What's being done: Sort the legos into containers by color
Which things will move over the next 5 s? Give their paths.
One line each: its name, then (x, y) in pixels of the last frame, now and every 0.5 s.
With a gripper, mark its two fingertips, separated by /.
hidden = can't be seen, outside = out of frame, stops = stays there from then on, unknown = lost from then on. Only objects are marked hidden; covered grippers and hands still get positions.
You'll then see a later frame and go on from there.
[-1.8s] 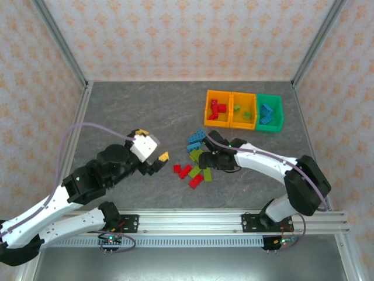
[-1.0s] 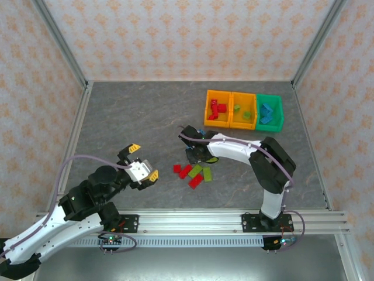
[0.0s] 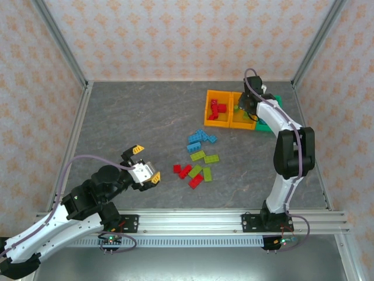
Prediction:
blue brick: (194, 147) (194, 147) (194, 147) hidden hidden hidden (263, 105) hidden (262, 108) (262, 108) hidden
long green brick: (207, 174) (207, 174) (207, 174) (207, 174) (207, 174) (207, 174) (207, 174) (207, 174) (208, 176) (213, 186) (214, 190)
robot's left gripper: (145, 149)/(159, 171) (146, 149)/(159, 171) (151, 150)/(163, 172) stops
robot's right gripper: (245, 104)/(249, 106) (238, 106)/(252, 113) (187, 149)/(207, 146) (186, 151)/(202, 147) (190, 152)/(201, 149) (247, 105)/(257, 112) (262, 92)/(276, 106) (213, 127)/(232, 133) (204, 162)/(224, 159) (205, 162)/(219, 159) (227, 136)/(239, 139)

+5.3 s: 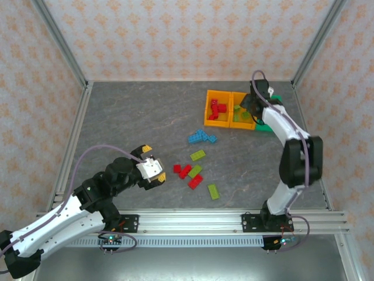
small red brick: (177, 169) (177, 169) (177, 169) (177, 169) hidden hidden hidden (217, 117) (217, 117) hidden hidden
robot's left gripper: (152, 150)/(164, 172) (149, 145)/(164, 165) (156, 145)/(174, 149) (167, 166)/(181, 162) (167, 171)/(177, 168) (168, 166)/(173, 165) (212, 99)/(217, 98) (207, 101)/(217, 101) (165, 130)/(178, 136) (145, 146)/(160, 165) (148, 145)/(163, 165)
robot's right gripper: (247, 103)/(257, 109) (239, 104)/(255, 114) (211, 151)/(230, 154) (212, 156)/(232, 159) (214, 157)/(235, 160) (208, 163)/(227, 166) (225, 150)/(245, 156) (230, 150)/(251, 156) (208, 149)/(228, 156) (190, 134)/(207, 145) (190, 132)/(201, 143)

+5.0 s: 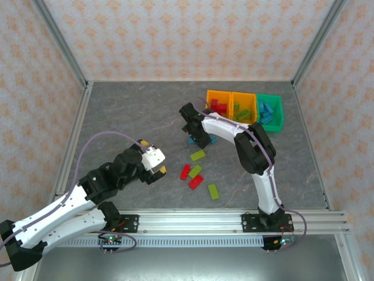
blue brick: (195, 139) (200, 143) hidden (265, 116) hidden (265, 116) stops
long red brick: (185, 172) (185, 172) (185, 172) (185, 172) (185, 172) (185, 172) (185, 172) (188, 167) (193, 158) hidden (215, 111)
robot's left gripper: (148, 145)/(163, 165) (149, 145)/(163, 166) (152, 149)/(164, 171) (151, 149)/(164, 170) (148, 146)/(163, 165) (151, 147)/(171, 148) (180, 168)/(191, 168) (183, 170)/(189, 170) (191, 154)/(196, 155) (219, 94)/(223, 94) (214, 93)/(222, 95)
robot's right gripper: (190, 132)/(201, 143) (201, 140)/(205, 143) (239, 114)/(244, 118) (262, 106)/(269, 110) (260, 101)/(274, 110) (211, 152)/(228, 155) (213, 164)/(230, 167) (213, 164)/(230, 167) (215, 159)/(232, 163) (229, 147)/(247, 154) (233, 150)/(250, 159)

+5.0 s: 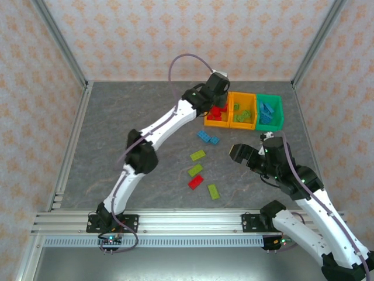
long red brick: (196, 181) (196, 181) (196, 181) (196, 181) (203, 174) (211, 144) (217, 109) (219, 109) (221, 108) stops
robot's left gripper: (214, 93)/(222, 95) (163, 122)/(171, 127) (151, 153)/(161, 173) (149, 152)/(160, 175) (149, 153)/(160, 176) (150, 153)/(161, 176) (151, 153)/(161, 177) (158, 158)/(166, 182) (163, 162)/(169, 186) (163, 161)/(169, 186) (159, 157)/(169, 180)
robot's right gripper: (233, 150)/(250, 159) (208, 168)/(225, 172) (188, 182)/(201, 188) (190, 178)/(202, 184) (199, 175)/(205, 178) (222, 116)/(228, 117) (217, 101)/(232, 103) (205, 166)/(223, 163) (208, 198)/(219, 194) (211, 181)/(217, 181) (242, 113)/(247, 115)

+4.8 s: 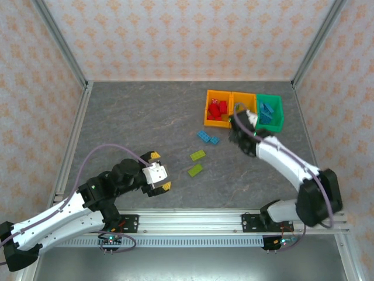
long green brick: (195, 170) (195, 170) (195, 170) hidden hidden hidden hidden hidden (245, 106) stops
robot's left gripper: (160, 158)/(169, 181) (156, 154)/(166, 178) (156, 155)/(166, 178) (157, 155)/(166, 178) (157, 155)/(166, 179) (157, 155)/(166, 179) (157, 155)/(166, 179) (155, 154)/(165, 177) (168, 140)/(184, 155) (191, 152)/(204, 160) (196, 154)/(203, 159)
robot's right gripper: (236, 134)/(241, 136) (235, 105)/(247, 109) (207, 143)/(221, 148) (188, 172)/(203, 173) (187, 169)/(204, 171) (197, 169)/(205, 171) (219, 152)/(225, 153) (241, 107)/(252, 111) (238, 118)/(253, 125) (234, 154)/(251, 162) (228, 161)/(245, 168)

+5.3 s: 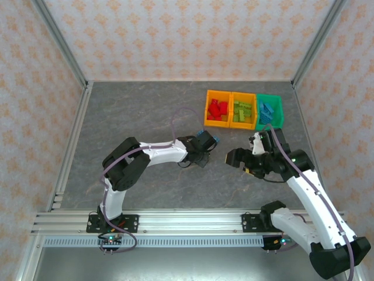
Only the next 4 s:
long green brick: hidden hidden hidden (234, 140) (234, 140) hidden hidden (237, 110) (237, 110)
robot's left gripper: (200, 155)/(203, 158) (238, 116)/(242, 118) (239, 112)/(248, 116) (216, 109)/(227, 113) (177, 146)/(189, 165) (166, 160)/(173, 183) stops
robot's right gripper: (227, 161)/(243, 169) (241, 146)/(258, 156) (246, 150)/(263, 160) (241, 148)/(258, 159) (229, 143)/(243, 147) (237, 139)/(241, 140) (239, 109)/(247, 112) (226, 120)/(238, 123) (211, 141)/(225, 139)

